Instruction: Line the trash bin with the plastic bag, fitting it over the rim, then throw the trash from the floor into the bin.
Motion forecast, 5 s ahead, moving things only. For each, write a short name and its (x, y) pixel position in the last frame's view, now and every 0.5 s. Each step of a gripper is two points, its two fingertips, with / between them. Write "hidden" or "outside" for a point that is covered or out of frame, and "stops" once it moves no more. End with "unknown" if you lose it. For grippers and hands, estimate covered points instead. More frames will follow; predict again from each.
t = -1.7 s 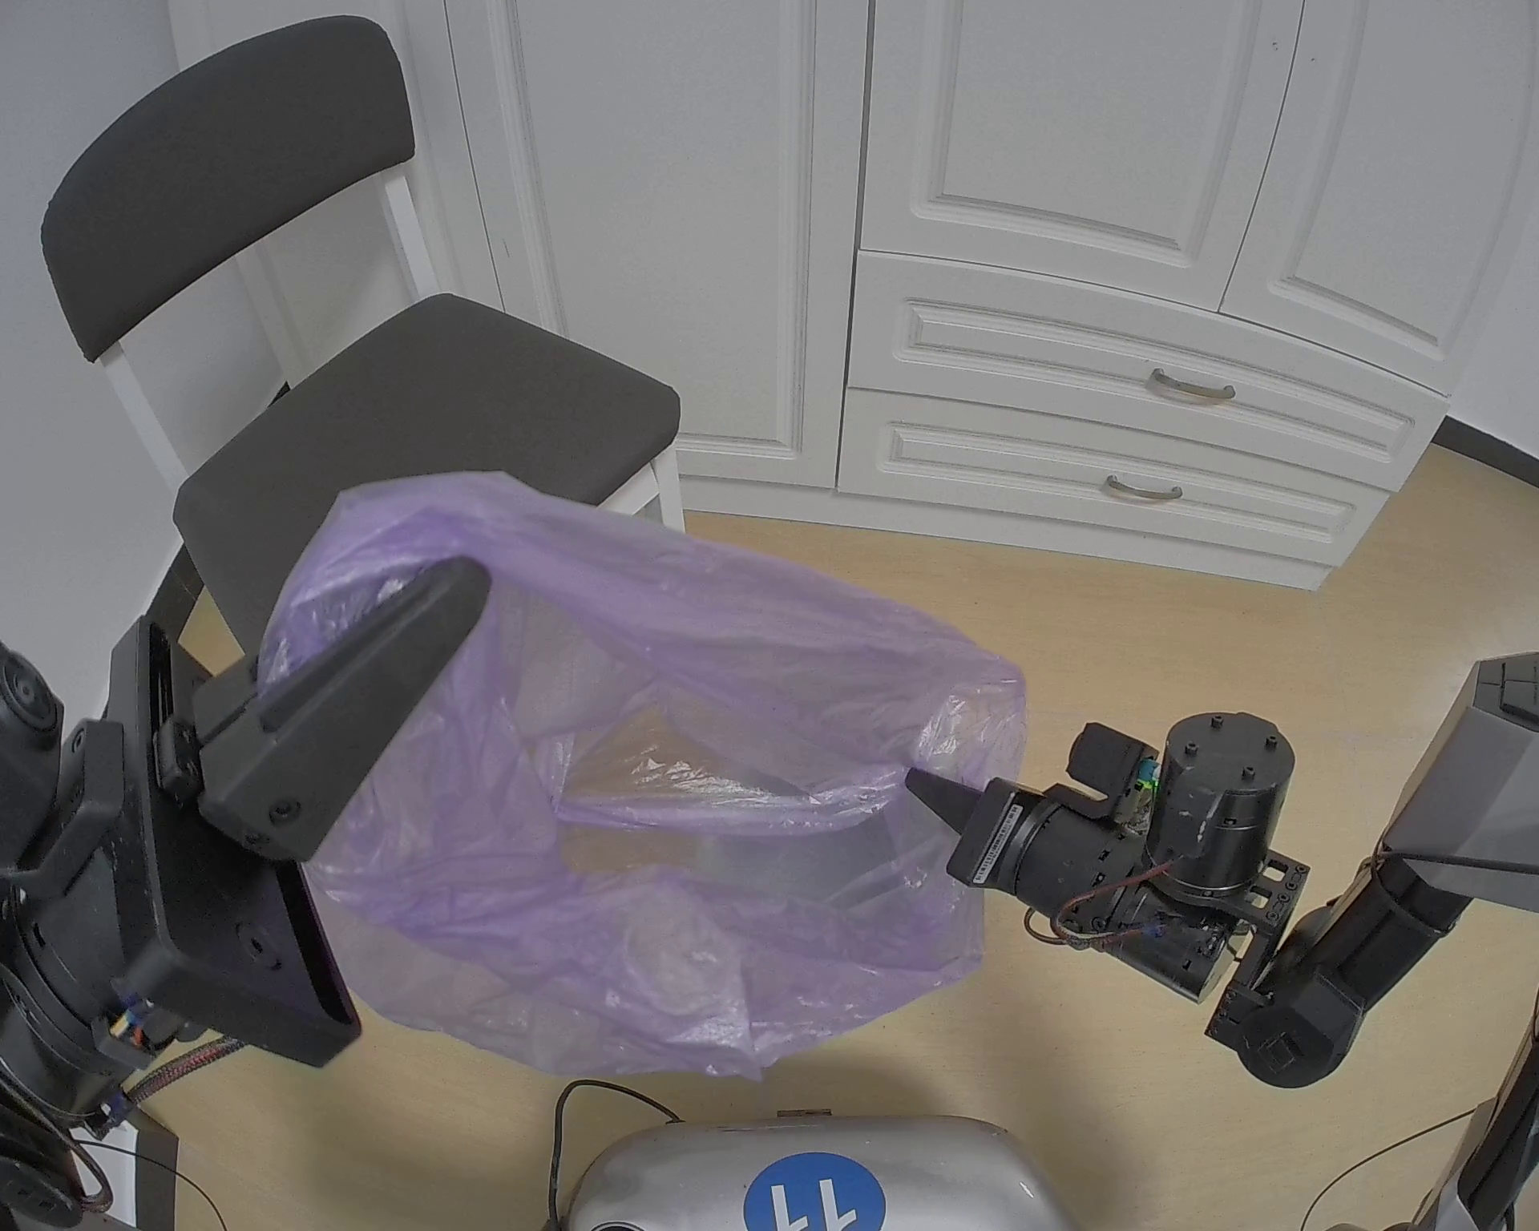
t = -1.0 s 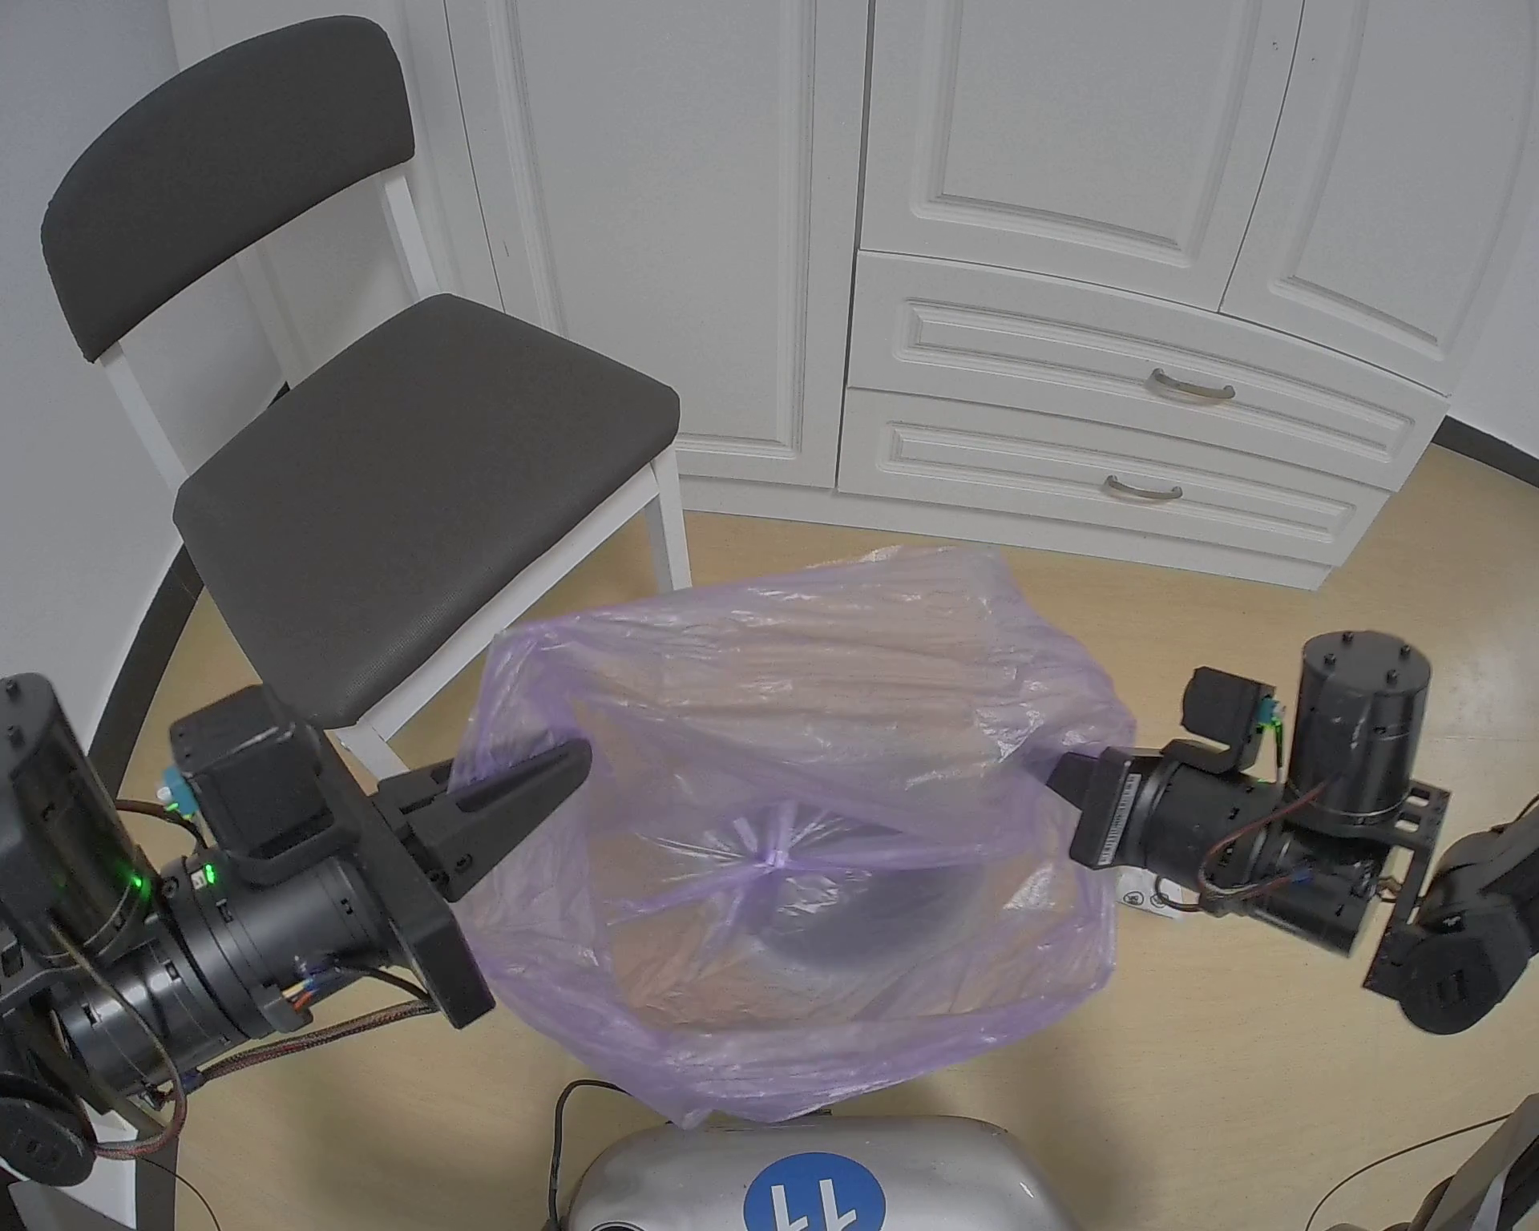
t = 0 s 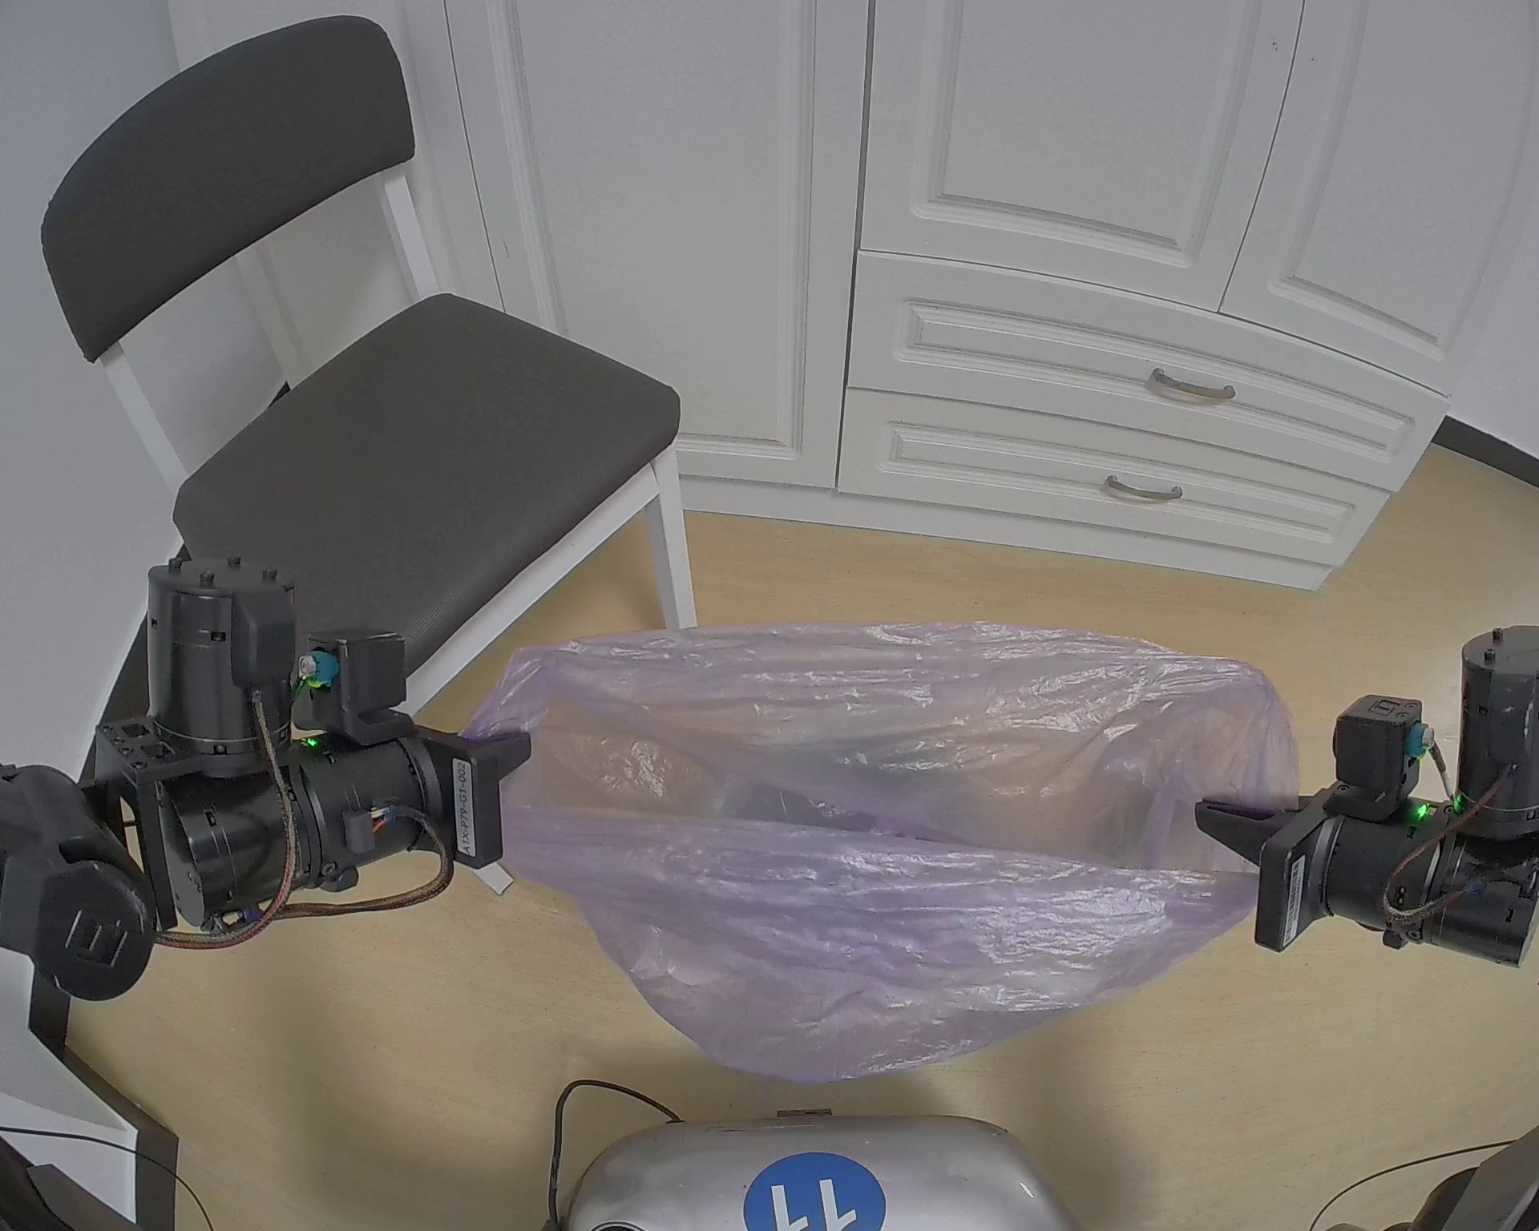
purple plastic bag: (875, 832) (875, 851) (874, 871) (870, 894) (880, 813) (923, 750) (926, 774) (903, 775) (917, 704) (953, 694) (930, 725)
robot's left gripper: (516, 739)/(524, 741) (509, 764)/(516, 766) (496, 765)/(503, 767) (491, 748)/(499, 749) (538, 672)/(545, 673) (649, 611)/(656, 611) (587, 648)/(594, 650) (536, 646)/(544, 648) (513, 544)/(521, 545) (609, 584)/(616, 587) (752, 643)/(760, 646)
robot's right gripper: (1202, 814)/(1208, 810) (1228, 839)/(1233, 835) (1240, 871)/(1245, 867) (1263, 877)/(1268, 872) (1243, 802)/(1248, 798) (1185, 753)/(1190, 749) (1251, 763)/(1256, 758) (1284, 748)/(1289, 744) (1261, 669)/(1266, 664) (1266, 669)/(1270, 663) (1143, 684)/(1147, 678)

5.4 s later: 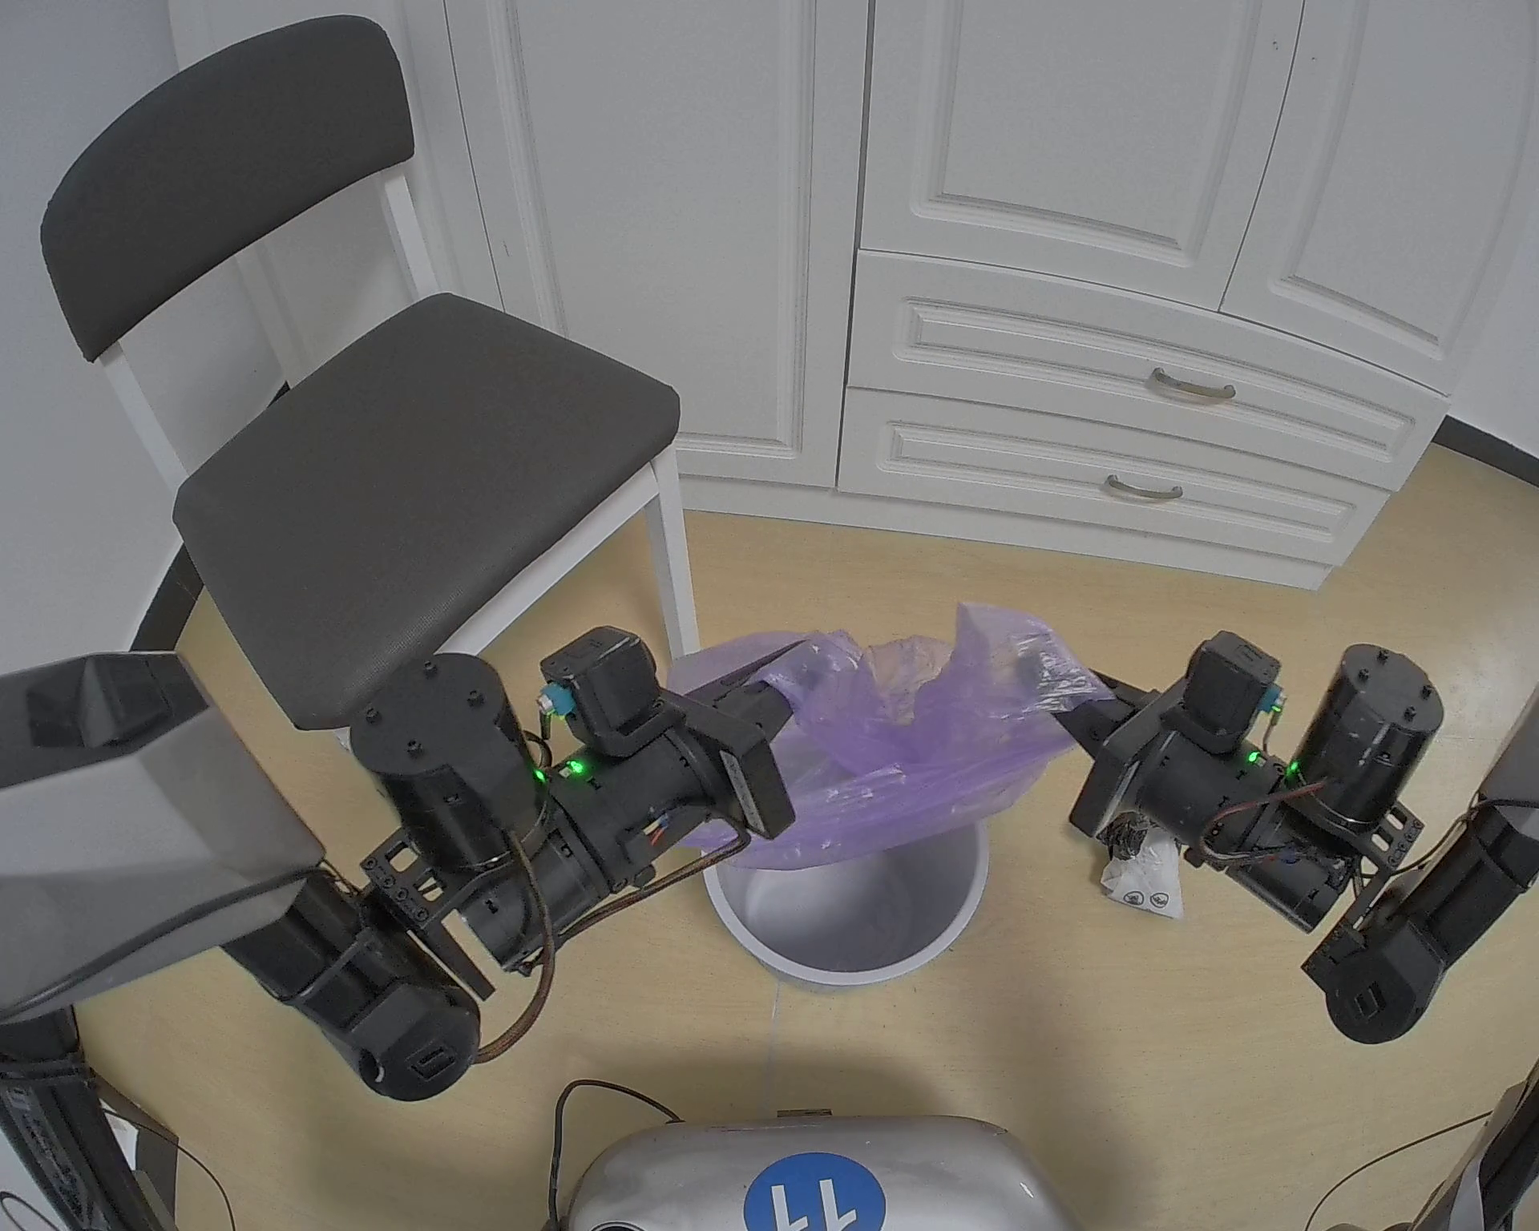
purple plastic bag: (875, 743) (854, 767) (858, 786) (886, 800) (913, 814) (929, 822) (902, 816) (854, 808) (849, 821) (845, 834) (848, 841)
robot's left gripper: (809, 648)/(816, 650) (829, 684)/(836, 685) (842, 730)/(848, 730) (911, 755)/(918, 755) (884, 720)/(889, 719) (852, 713)/(857, 711) (791, 699)/(796, 697) (762, 661)/(767, 659) (772, 666)/(777, 664) (791, 685)/(796, 684) (813, 750)/(818, 749)
robot's right gripper: (1025, 665)/(1030, 662) (984, 722)/(989, 720) (997, 749)/(1002, 748) (1055, 758)/(1059, 757) (1076, 745)/(1081, 744) (1115, 713)/(1119, 713) (1058, 710)/(1062, 710) (896, 765)/(901, 766) (844, 816)/(848, 817) (871, 790)/(875, 791) (918, 774)/(922, 775)

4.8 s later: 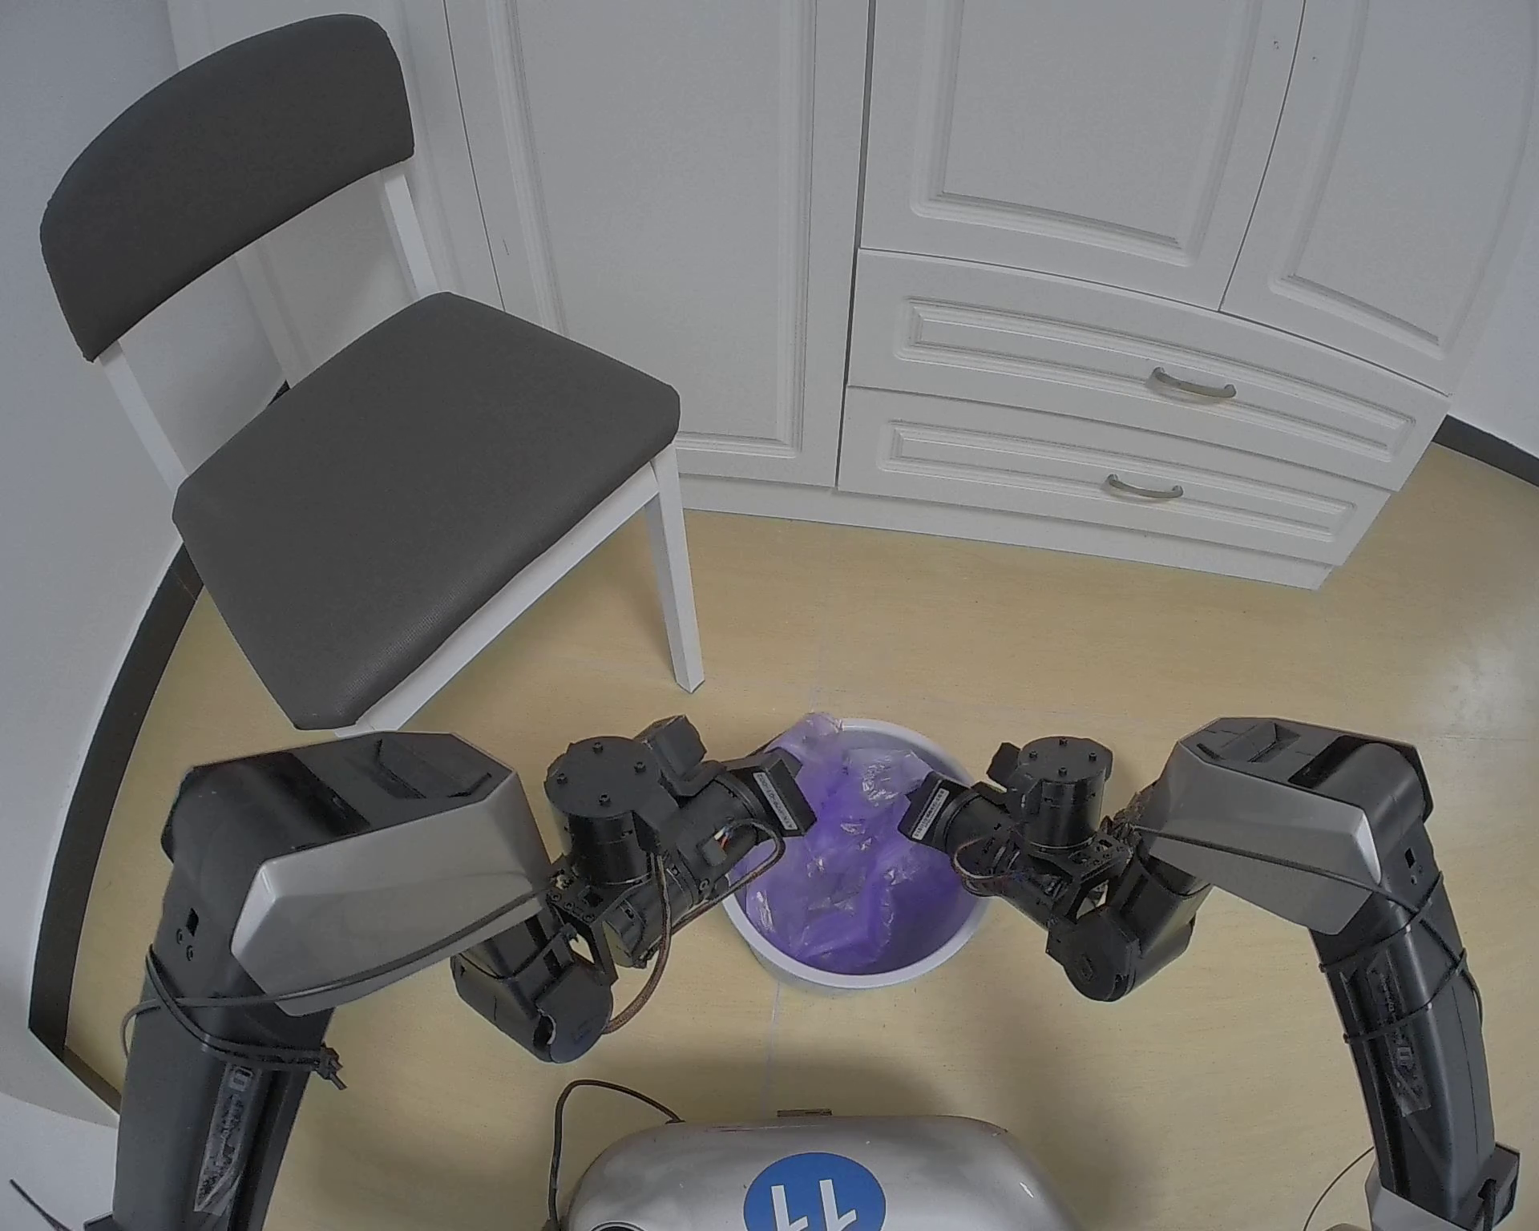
purple plastic bag: (842, 842) (857, 841) (873, 840) (884, 842) (887, 848) (890, 859) (890, 884) (890, 899) (872, 890) (863, 875) (870, 904)
robot's left gripper: (805, 728)/(810, 727) (805, 733)/(810, 733) (717, 773)/(723, 774) (645, 781)/(650, 782) (624, 789)/(630, 790) (638, 842)/(643, 845) (629, 898)/(635, 901) (658, 945)/(664, 948) (641, 925)/(646, 928) (618, 874)/(624, 876) (625, 948)/(630, 951)
robot's right gripper: (900, 777)/(904, 779) (949, 754)/(954, 754) (1063, 772)/(1068, 769) (1128, 790)/(1133, 787) (1139, 816)/(1143, 813) (1147, 852)/(1151, 849) (1157, 888)/(1161, 884) (1130, 929)/(1134, 924) (1115, 895)/(1120, 891) (1103, 855)/(1107, 852) (1133, 900)/(1137, 896)

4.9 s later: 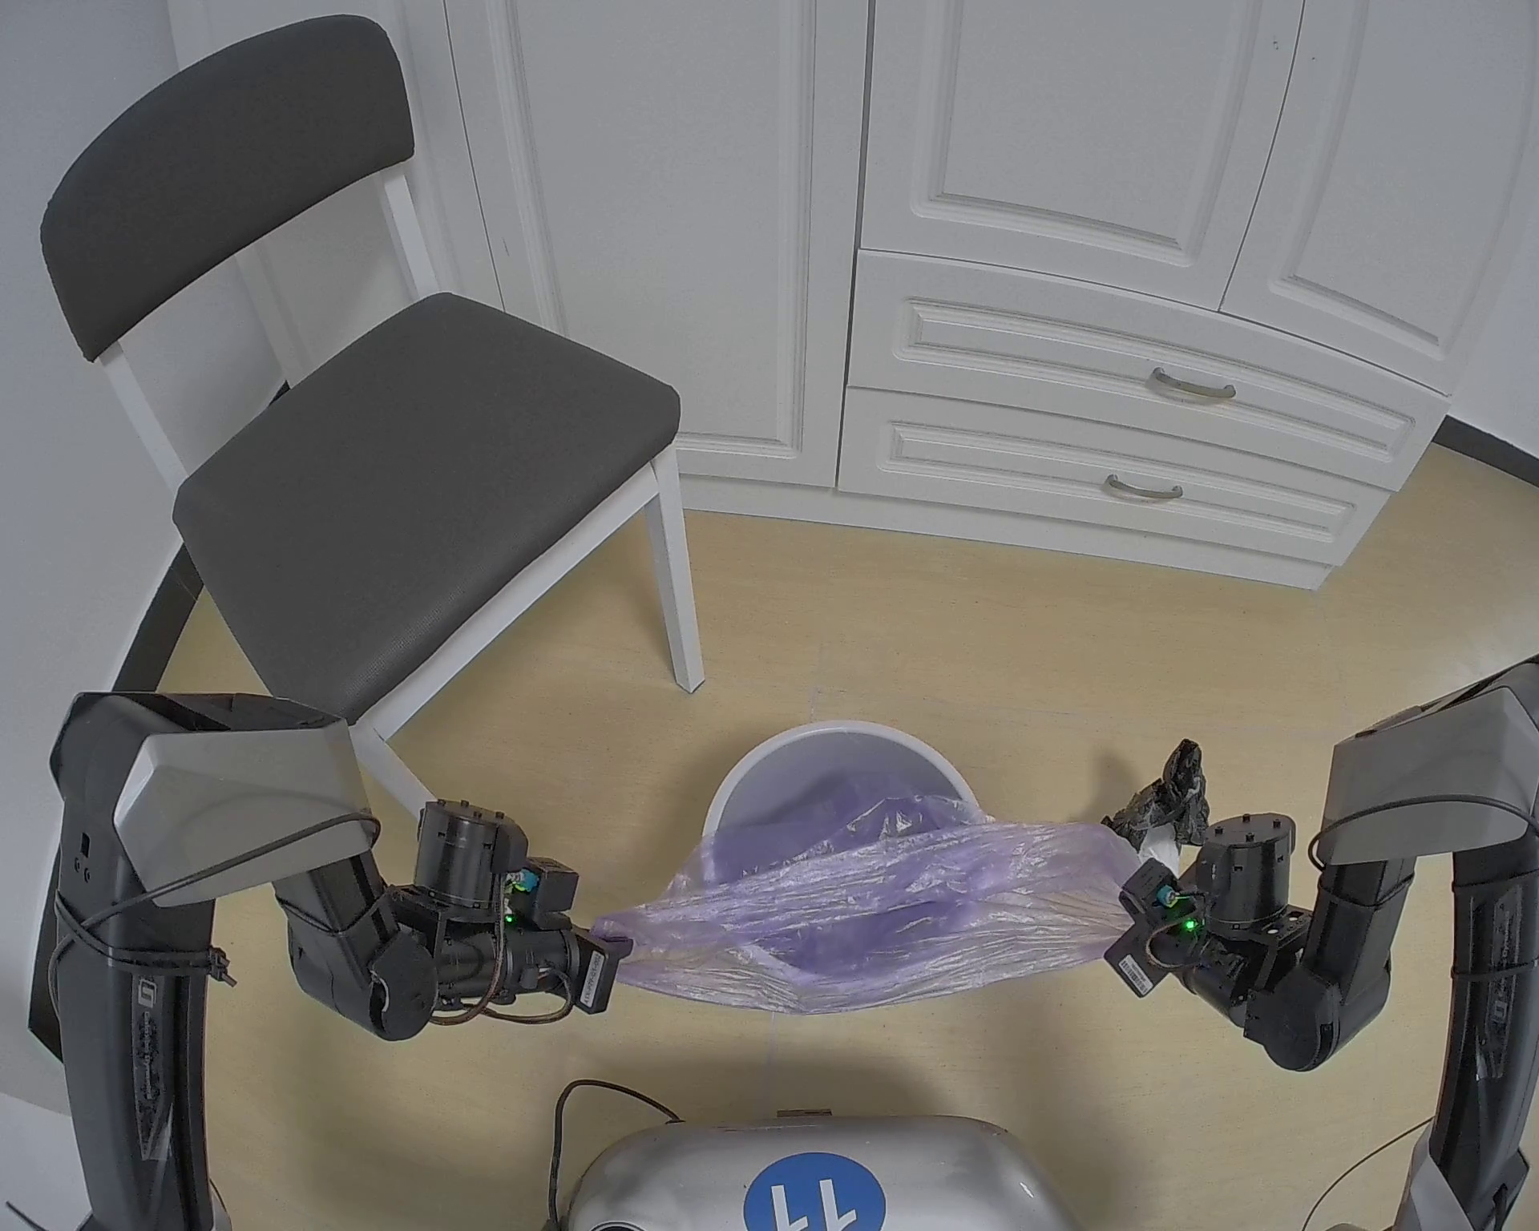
purple plastic bag: (870, 902) (870, 911) (863, 901) (856, 891) (846, 885) (878, 885) (876, 873) (875, 864) (878, 879) (876, 893) (869, 895)
robot's left gripper: (624, 940)/(629, 942) (639, 956)/(644, 959) (612, 881)/(617, 883) (619, 899)/(624, 901) (632, 901)/(637, 904) (629, 909)/(634, 912) (611, 915)/(616, 918) (607, 915)/(612, 917) (653, 946)/(658, 949) (655, 947)/(660, 950) (623, 950)/(652, 966)
robot's right gripper: (1129, 897)/(1133, 893) (1126, 916)/(1130, 911) (1088, 848)/(1093, 844) (1077, 860)/(1081, 857) (1031, 893)/(1110, 814) (1099, 835)/(1163, 770) (1132, 820)/(1194, 758) (1154, 802)/(1215, 741) (1186, 764)/(1248, 710) (1127, 751)/(1212, 701) (969, 807)/(1062, 721)

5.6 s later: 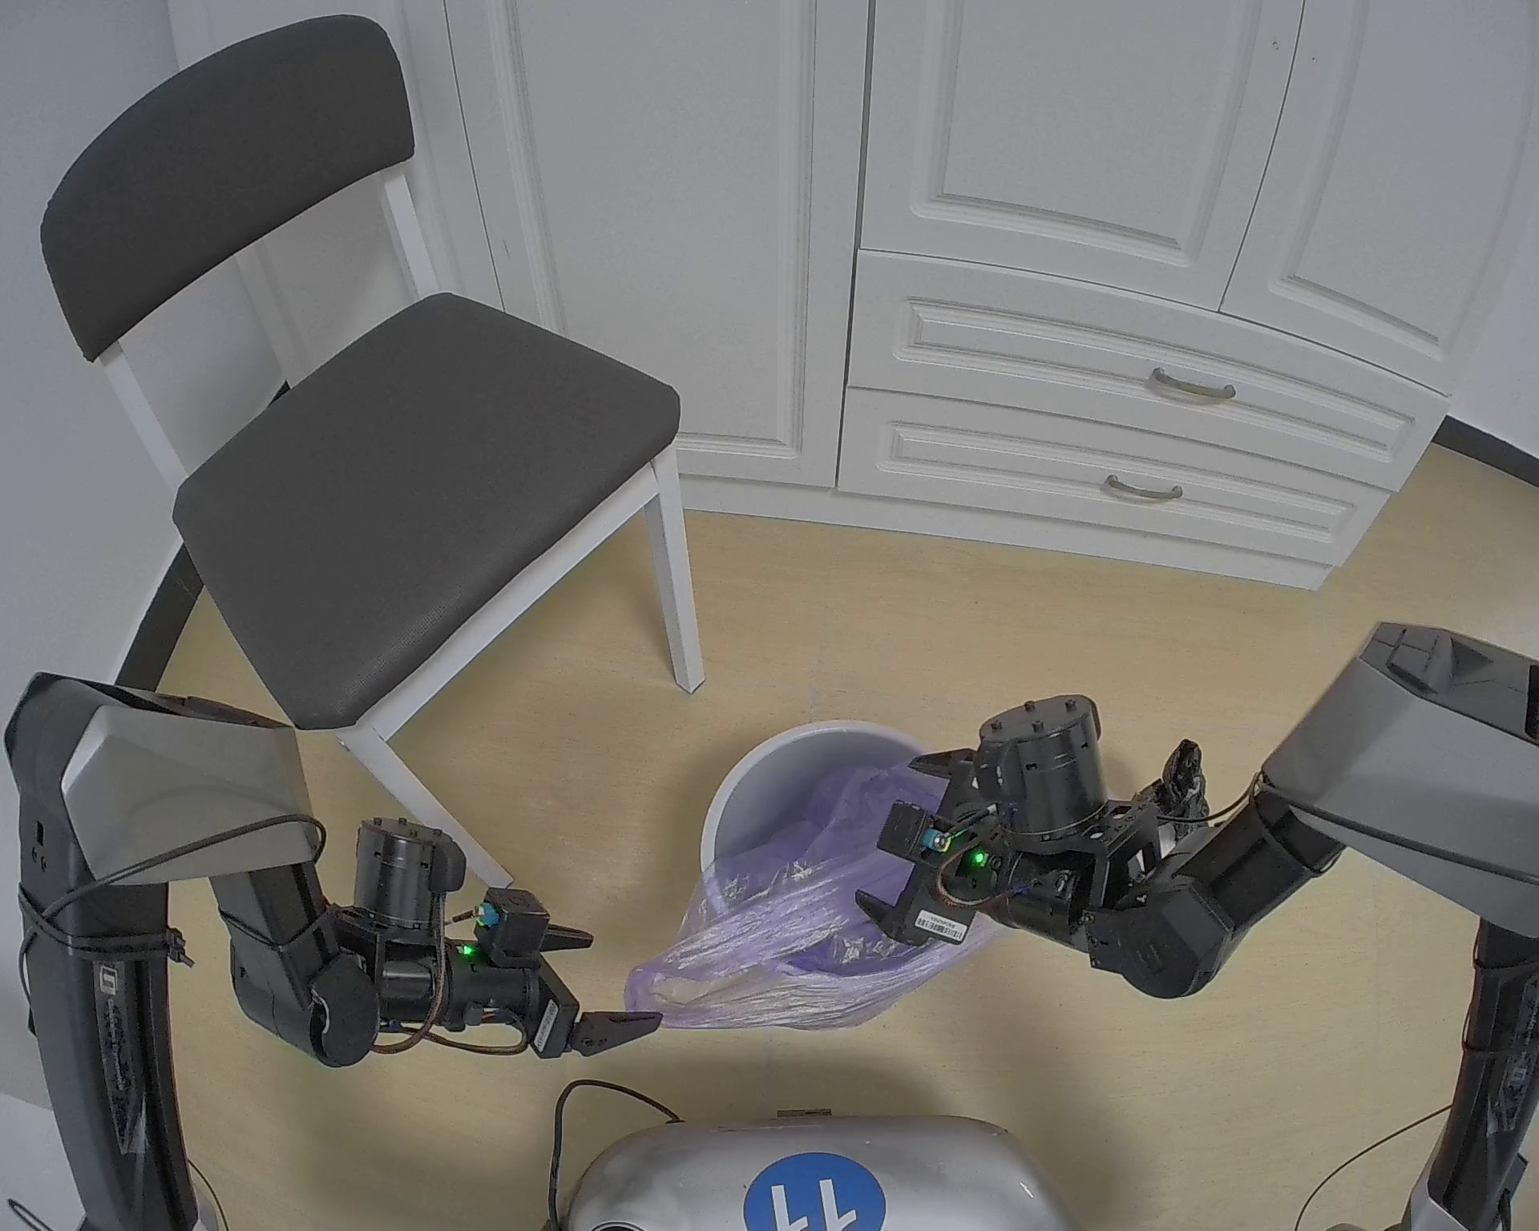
purple plastic bag: (861, 897) (861, 897) (857, 886) (841, 863) (833, 830) stops
robot's left gripper: (588, 940)/(656, 1016) (576, 920)/(646, 996) (575, 913)/(645, 988) (569, 905)/(639, 979) (569, 904)/(640, 978) (569, 904)/(640, 979) (545, 855)/(623, 923) (582, 791)/(690, 801) (581, 810)/(686, 817) (542, 794)/(643, 791) (559, 775)/(656, 759)
robot's right gripper: (866, 892)/(917, 770) (871, 902)/(913, 785) (873, 839)/(876, 830) (824, 740)/(827, 734) (748, 656)/(752, 652) (707, 777)/(787, 685) (780, 754)/(905, 705) (924, 744)/(1040, 746) (957, 744)/(1059, 757) (980, 731)/(1075, 752) (984, 690)/(1070, 726)

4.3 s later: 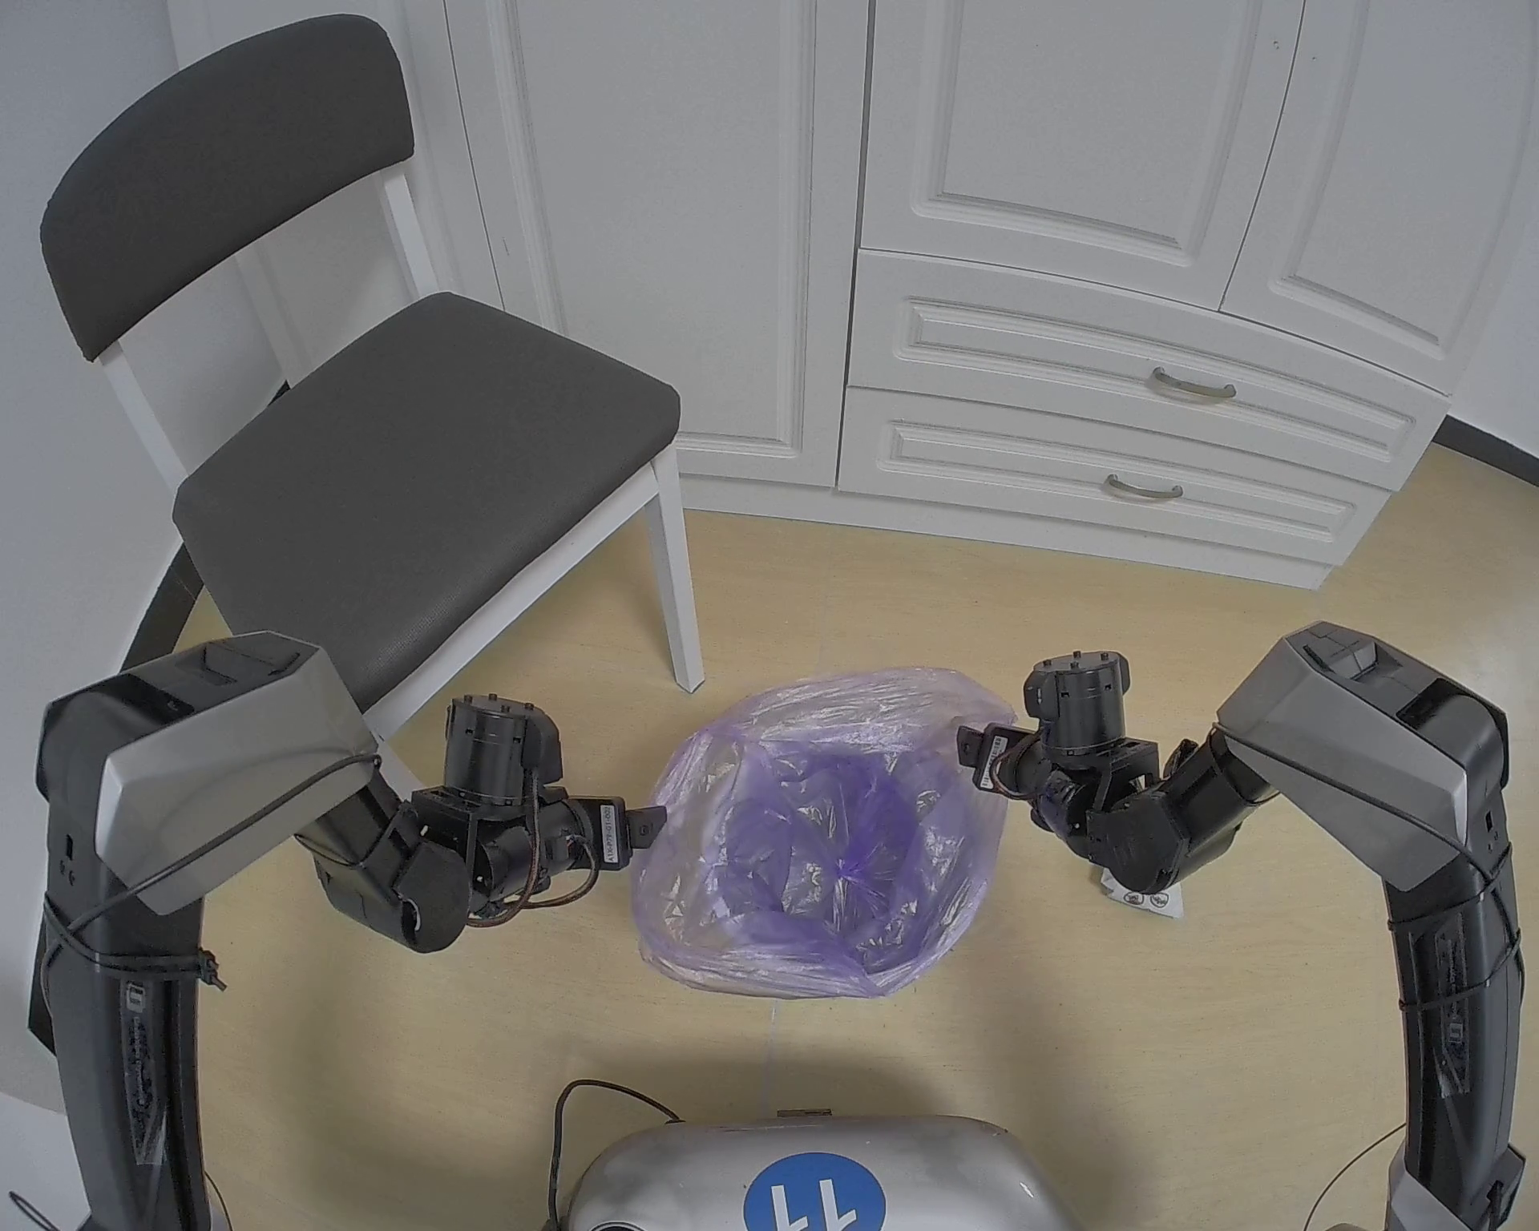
purple plastic bag: (822, 834) (825, 830) (827, 826) (827, 832) (827, 841) (827, 849) (825, 856) (825, 868) stops
robot's left gripper: (556, 808)/(659, 811) (553, 785)/(651, 771) (558, 774)/(654, 757) (548, 836)/(645, 826) (538, 808)/(642, 808) (582, 866)/(686, 888) (592, 916)/(692, 947) (588, 936)/(685, 974) (591, 921)/(689, 959) stops
robot's right gripper: (969, 733)/(1066, 753) (989, 711)/(1080, 738) (980, 703)/(1063, 739) (989, 738)/(1071, 770) (992, 699)/(1080, 733) (928, 748)/(1038, 755) (863, 832)/(977, 800) (818, 887)/(916, 815) (840, 907)/(917, 819) (869, 954)/(930, 849) (829, 905)/(898, 801)

